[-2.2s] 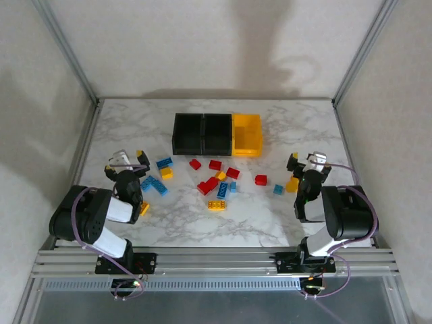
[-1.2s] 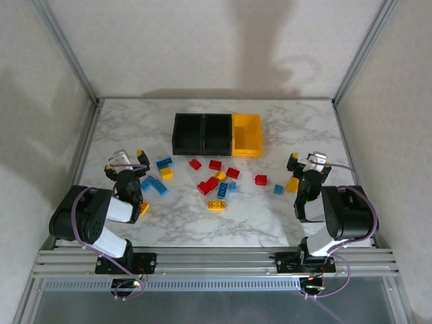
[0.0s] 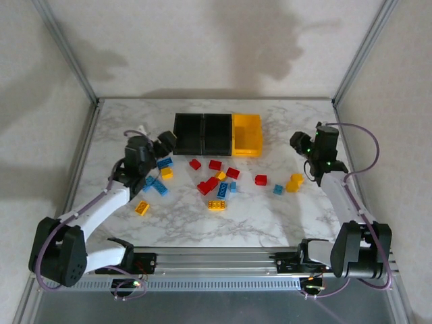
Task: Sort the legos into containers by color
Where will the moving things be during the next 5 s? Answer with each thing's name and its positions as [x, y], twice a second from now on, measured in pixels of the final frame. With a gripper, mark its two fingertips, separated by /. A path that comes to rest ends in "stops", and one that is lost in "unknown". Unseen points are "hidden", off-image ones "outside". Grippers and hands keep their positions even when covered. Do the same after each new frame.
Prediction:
red lego brick: [261, 180] [261, 180] [260, 181] [259, 180] [254, 164] [246, 139] stops
robot's left gripper: [159, 141]/[171, 134] [194, 167]/[208, 163] [196, 169]/[209, 165] [195, 173]/[208, 168] [194, 173]/[207, 168] [186, 170]/[200, 164] [182, 171]/[196, 165] [182, 173]/[196, 166] [170, 169]/[184, 160] [170, 151]/[184, 143] [174, 162]/[187, 154]
robot's right gripper: [295, 137]/[304, 143] [265, 165]/[277, 169] [255, 175]/[266, 178] [253, 178]/[264, 179] [253, 165]/[260, 166] [243, 130]/[249, 131] [242, 132]/[250, 135] [240, 125]/[252, 128] [244, 138]/[256, 141] [247, 153]/[259, 156] [232, 166]/[244, 167]

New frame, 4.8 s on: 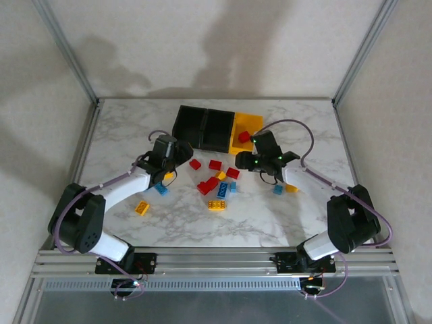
red lego brick: [233, 173] [233, 173] [233, 173] [233, 173] [234, 170] [239, 152] [243, 138] [242, 139] [242, 142] stops
robot's left gripper: [174, 157]/[188, 149] [171, 167]/[184, 158] [172, 168]/[184, 160] [172, 169]/[184, 161] [171, 171]/[184, 162] [173, 170]/[186, 162] [177, 171]/[190, 163] [178, 172]/[190, 164] [178, 170]/[191, 162] stops
robot's right gripper: [239, 161]/[250, 163] [227, 170]/[240, 170] [225, 165]/[240, 168] [228, 169]/[241, 173] [230, 169]/[240, 172] [234, 165]/[244, 167] [243, 130]/[252, 133] [242, 133]/[251, 136] [239, 132]/[253, 137] [240, 130]/[254, 134] [243, 143]/[256, 146]

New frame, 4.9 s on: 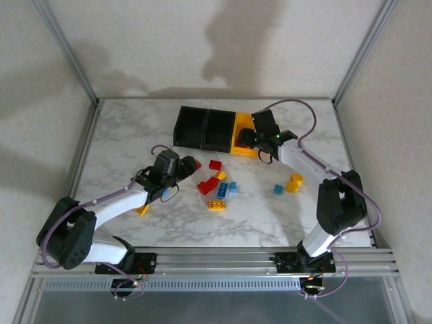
red lego brick: [215, 165] [215, 165] [215, 165] [215, 165] [215, 165] [215, 164] hidden hidden [244, 124] [244, 128] [245, 129]
robot's left gripper: [180, 170]/[193, 162] [189, 174]/[202, 168] [190, 176]/[204, 169] [173, 181]/[187, 174] [172, 182]/[186, 174] [172, 183]/[186, 175] [184, 181]/[197, 174] [191, 174]/[205, 167] [191, 174]/[205, 168] [191, 175]/[205, 169] [188, 177]/[202, 170]
robot's right gripper: [243, 138]/[256, 142] [243, 161]/[256, 163] [230, 165]/[246, 167] [210, 160]/[228, 162] [209, 164]/[221, 165] [212, 163]/[222, 164] [230, 143]/[240, 144] [242, 121]/[252, 123] [242, 121]/[253, 124] [241, 120]/[255, 124] [241, 130]/[255, 133]

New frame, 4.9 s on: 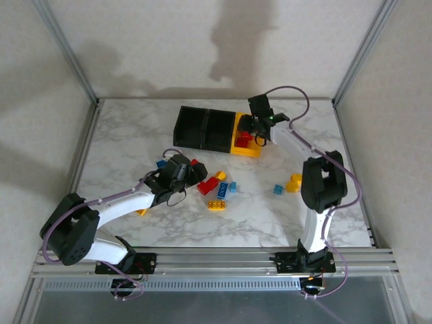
small yellow lego brick: [221, 176] [221, 176] [221, 176] hidden hidden hidden hidden hidden hidden [223, 166] [223, 166]
robot's left gripper: [189, 176]/[203, 170] [187, 178]/[202, 172] [189, 179]/[204, 174] [175, 187]/[189, 181] [168, 190]/[182, 182] [166, 191]/[180, 183] [166, 191]/[180, 183] [168, 189]/[182, 181] [175, 186]/[187, 179] [181, 182]/[194, 175] [183, 181]/[196, 175]
robot's right gripper: [243, 126]/[257, 130] [238, 149]/[251, 151] [233, 160]/[247, 161] [211, 177]/[224, 176] [201, 181]/[214, 180] [204, 175]/[219, 174] [204, 172]/[217, 170] [210, 175]/[217, 174] [214, 165]/[220, 164] [238, 131]/[245, 132] [248, 131]/[254, 131]

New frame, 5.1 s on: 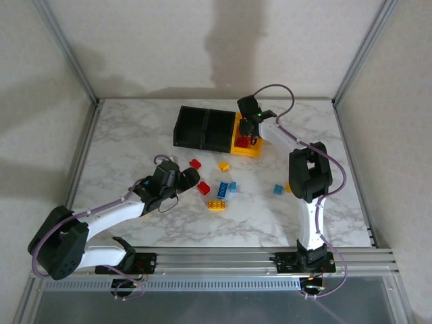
robot's left gripper: [183, 181]/[196, 174] [183, 182]/[196, 175] [183, 182]/[196, 175] [180, 180]/[193, 172] [171, 179]/[184, 171] [159, 183]/[172, 173] [159, 184]/[171, 174] [159, 184]/[172, 174] [171, 184]/[183, 176] [187, 182]/[200, 175] [188, 182]/[201, 175]
robot's right gripper: [248, 131]/[255, 131] [248, 134]/[257, 134] [248, 134]/[258, 134] [236, 148]/[248, 148] [210, 169]/[223, 167] [194, 163]/[206, 161] [189, 164]/[200, 161] [191, 165]/[197, 163] [202, 158]/[208, 156] [238, 138]/[244, 138] [242, 138]/[249, 139]

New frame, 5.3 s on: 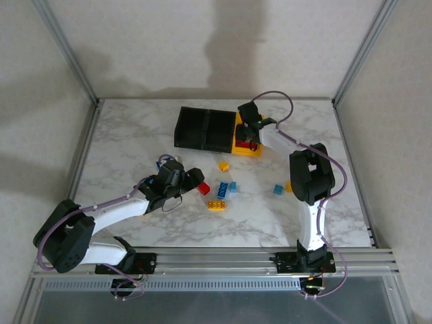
red lego brick: [203, 188] [203, 188] [203, 188] hidden hidden hidden hidden hidden hidden [247, 128] [247, 126]
robot's left gripper: [188, 182]/[201, 175] [186, 183]/[198, 176] [172, 189]/[184, 180] [165, 195]/[178, 185] [164, 196]/[177, 187] [164, 197]/[177, 188] [172, 195]/[184, 186] [191, 181]/[202, 174] [193, 179]/[205, 172] [193, 180]/[205, 172] [188, 180]/[200, 172]
robot's right gripper: [241, 135]/[252, 136] [238, 138]/[250, 138] [220, 164]/[232, 162] [203, 188]/[215, 184] [197, 192]/[208, 187] [200, 191]/[206, 188] [212, 169]/[218, 167] [242, 135]/[249, 135] [243, 129]/[250, 130] [243, 124]/[254, 125] [246, 126]/[257, 128]

